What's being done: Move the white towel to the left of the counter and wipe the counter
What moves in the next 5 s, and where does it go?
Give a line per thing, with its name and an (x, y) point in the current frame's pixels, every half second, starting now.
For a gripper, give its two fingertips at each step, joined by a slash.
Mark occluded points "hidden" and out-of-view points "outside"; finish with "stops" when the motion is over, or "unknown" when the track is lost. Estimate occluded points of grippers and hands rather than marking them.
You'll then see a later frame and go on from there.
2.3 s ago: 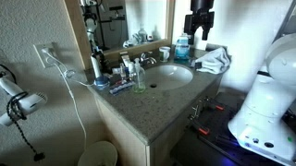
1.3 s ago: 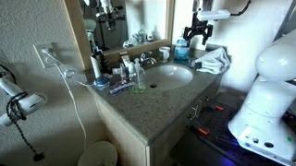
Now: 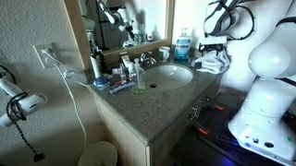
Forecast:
white towel: (213, 62) (213, 62) (213, 63) (216, 61) (217, 56) (217, 51) (215, 45) (197, 43) (179, 41) (175, 63) (170, 85)
gripper: (216, 56)/(203, 56) (219, 57)/(206, 57) (216, 58)/(211, 58) (220, 56)/(219, 56) (232, 46)/(231, 46) (234, 33)/(233, 33) (224, 23)/(222, 23) (210, 15)/(209, 15) (185, 16)/(183, 15) (169, 32)/(168, 32) (170, 53)/(168, 53)

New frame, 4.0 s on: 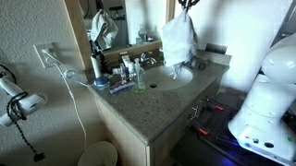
white towel: (179, 41) (175, 63) (170, 85) (166, 101) (162, 106) (157, 112) (162, 108) (163, 111) (155, 120) (142, 118) (143, 112)
gripper: (185, 16)/(183, 15) (169, 32)/(168, 32) (170, 53)/(168, 53) (159, 80)/(157, 80) (144, 89)/(143, 89) (138, 92)/(137, 92) (159, 92)/(158, 92) (163, 93)/(161, 93) (144, 106)/(142, 107) (132, 99)/(131, 100) (142, 95)/(140, 96)

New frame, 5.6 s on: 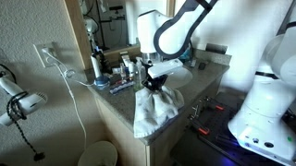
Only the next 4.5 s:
white towel: (156, 109) (157, 118) (152, 125) (149, 118) (148, 114) (151, 116) (152, 120) (150, 120) stops
gripper: (157, 94)/(155, 94) (155, 100)/(154, 101) (146, 106)/(145, 106) (143, 101)/(141, 101) (145, 98)/(144, 98) (150, 100)/(148, 100) (149, 102)/(148, 102) (148, 99)/(144, 100) (154, 93)/(140, 97) (157, 77)/(139, 80)

